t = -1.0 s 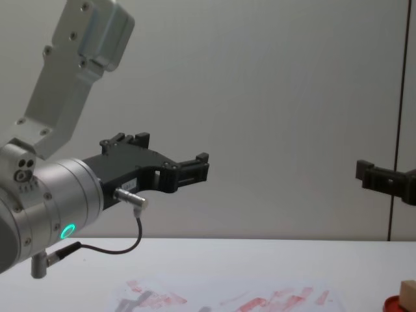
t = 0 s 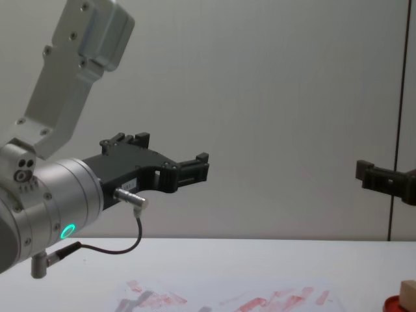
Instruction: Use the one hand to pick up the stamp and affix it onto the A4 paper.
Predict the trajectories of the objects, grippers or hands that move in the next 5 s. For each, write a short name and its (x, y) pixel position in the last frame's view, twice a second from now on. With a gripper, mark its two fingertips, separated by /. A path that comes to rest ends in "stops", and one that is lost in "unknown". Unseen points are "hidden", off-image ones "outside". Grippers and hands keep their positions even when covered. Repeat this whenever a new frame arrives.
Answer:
wooden block stamp: (411, 296) (411, 296) (411, 296) (411, 296) (411, 296) (411, 296) (412, 296) (403, 284) (387, 264) (353, 238) (312, 255)
right gripper: (361, 168)/(415, 150) outside outside outside (391, 294)/(415, 274) (386, 300)/(415, 279) (386, 303)/(415, 286) (380, 289)/(406, 277) (367, 266)/(390, 259) (335, 240)/(355, 236) (294, 261)/(316, 255)

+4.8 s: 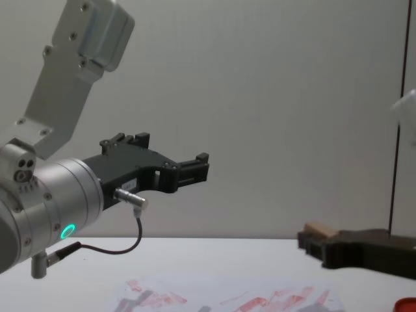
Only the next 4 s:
wooden block stamp: (320, 236) (300, 285) (297, 299) (294, 305) (302, 281) (351, 261) (400, 241) (414, 253) hidden
right gripper: (302, 239)/(323, 235) (282, 292)/(304, 285) (280, 303)/(303, 300) (278, 308)/(301, 307) (286, 287)/(307, 281) (336, 267)/(357, 262) (386, 247)/(406, 242) (404, 259)/(415, 254) (402, 278)/(415, 267)

